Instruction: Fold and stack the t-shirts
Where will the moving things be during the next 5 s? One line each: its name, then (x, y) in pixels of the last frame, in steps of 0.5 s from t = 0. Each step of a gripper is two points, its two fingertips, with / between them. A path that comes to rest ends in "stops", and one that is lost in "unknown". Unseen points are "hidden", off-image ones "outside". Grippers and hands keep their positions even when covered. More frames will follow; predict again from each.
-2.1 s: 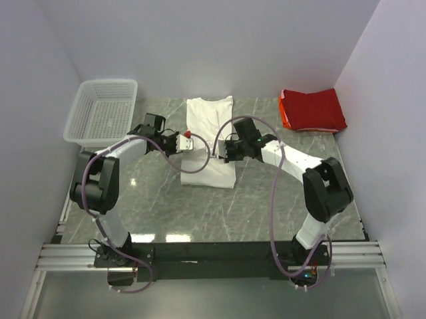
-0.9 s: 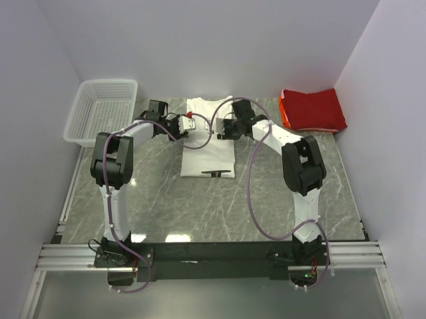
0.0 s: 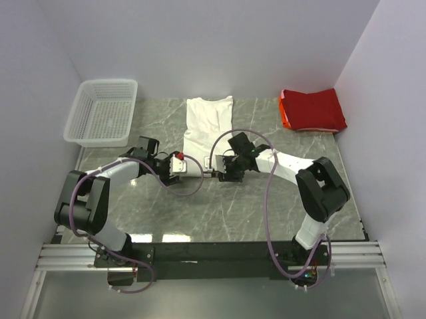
white t-shirt with black print: (209, 138) (209, 137) (208, 133) (209, 144) (209, 177) (211, 189) (210, 181) stops
robot's left gripper: (183, 168)/(183, 182) (185, 173)/(185, 178) (185, 169)/(185, 169) (184, 158)/(184, 158) (180, 184)/(180, 184) (183, 168)/(183, 168) (183, 157)/(183, 157) (177, 148)/(179, 155) (195, 170)/(198, 175) (194, 198)/(200, 195) (184, 181)/(190, 177)
robot's right gripper: (228, 180)/(227, 169) (228, 175)/(228, 172) (229, 170)/(229, 170) (231, 151)/(231, 151) (238, 177)/(238, 177) (237, 166)/(237, 166) (232, 154)/(232, 154) (228, 151)/(229, 145) (218, 174)/(221, 170) (218, 195)/(222, 195) (225, 179)/(229, 180)

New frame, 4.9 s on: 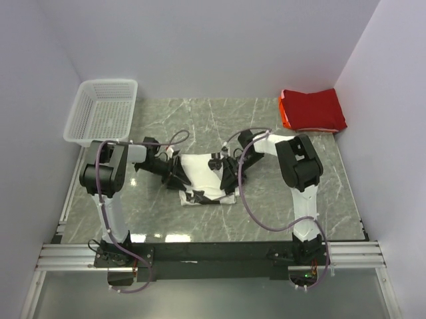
white t-shirt with black print: (209, 179) (210, 178) (209, 177) (209, 174) (210, 172) (214, 162) (246, 122) (279, 110) (292, 98) (297, 93) (307, 96)
robot's left gripper: (186, 189)/(191, 184) (201, 164)/(209, 178) (222, 190)/(223, 205) (227, 189)/(227, 189) (227, 186)/(227, 186) (228, 174)/(230, 181) (193, 153)/(205, 170) (185, 160)/(198, 174) (186, 161)/(199, 175) stops
robot's right gripper: (221, 189)/(225, 191) (238, 163)/(245, 165) (244, 169)/(254, 177) (238, 171)/(246, 184) (225, 168)/(231, 181) (225, 164)/(225, 164) (250, 108)/(250, 108) (286, 100)/(286, 100) (298, 88)/(298, 88) (302, 83)/(302, 83) (316, 87)/(316, 87)

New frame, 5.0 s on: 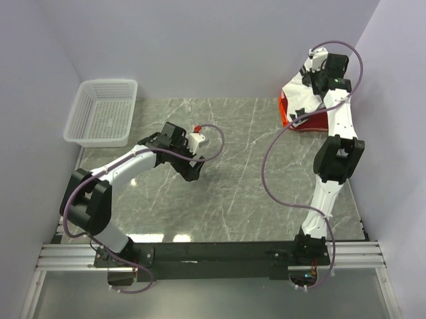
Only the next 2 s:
white t-shirt with black print: (307, 96) (312, 103) (314, 106) stops
robot's left gripper: (186, 164)/(198, 178) (184, 160)/(196, 174) (177, 153)/(191, 164) (160, 126)/(178, 134) (146, 158)/(166, 164)
robot's right gripper: (316, 87)/(316, 87) (322, 93)/(329, 90) (317, 95)/(335, 92) (289, 91)/(309, 88) (264, 162)/(282, 155)

